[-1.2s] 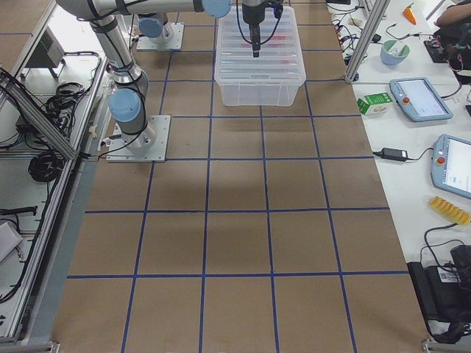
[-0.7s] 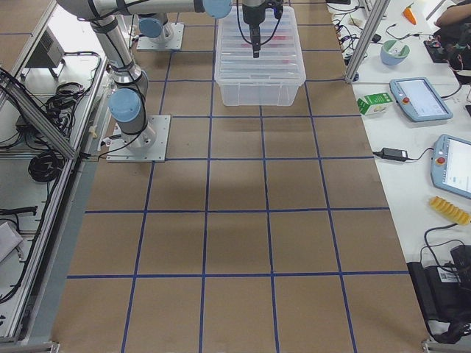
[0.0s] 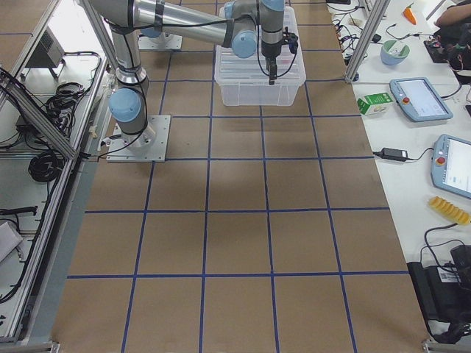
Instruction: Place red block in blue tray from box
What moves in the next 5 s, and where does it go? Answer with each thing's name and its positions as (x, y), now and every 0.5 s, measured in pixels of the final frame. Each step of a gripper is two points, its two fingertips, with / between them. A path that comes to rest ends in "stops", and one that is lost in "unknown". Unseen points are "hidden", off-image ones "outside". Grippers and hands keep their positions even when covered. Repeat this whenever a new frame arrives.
clear plastic box lid: (259, 44) (260, 49) (261, 54) (262, 59) (263, 64) (263, 69) (263, 73) stops
black robot gripper: (272, 85)/(272, 81) (273, 95)/(273, 91) (274, 104)/(274, 101) (276, 114)/(276, 111) (276, 120)/(276, 116) (277, 126)/(277, 122) (275, 125)/(275, 120) (265, 94)/(265, 90) (258, 70)/(258, 67) (258, 66)/(258, 63) (258, 63)/(258, 60)

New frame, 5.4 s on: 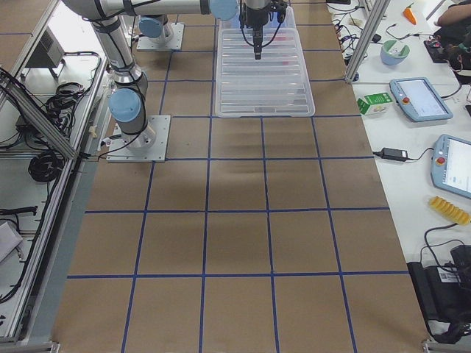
clear plastic box lid: (263, 73) (263, 73) (263, 73) (263, 73) (263, 73) (263, 73) (263, 73) (263, 70) (263, 63) (262, 56) (261, 51)
black robot gripper: (258, 60)/(258, 57) (258, 60)/(258, 57) (258, 60)/(258, 57) (260, 64)/(260, 60) (264, 71)/(264, 67) (267, 87)/(267, 82) (267, 119)/(269, 114) (267, 136)/(270, 130) (266, 126)/(268, 120) (265, 116)/(267, 111) (265, 103)/(267, 98)

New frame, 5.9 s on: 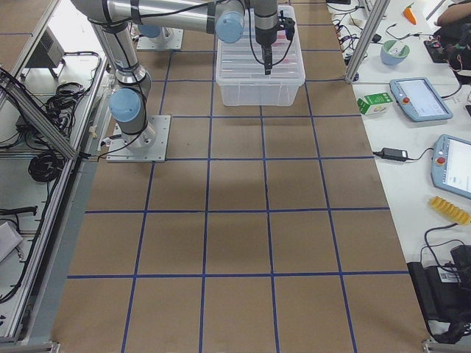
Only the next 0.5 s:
black robot gripper: (268, 75)/(268, 71) (258, 56)/(257, 52)

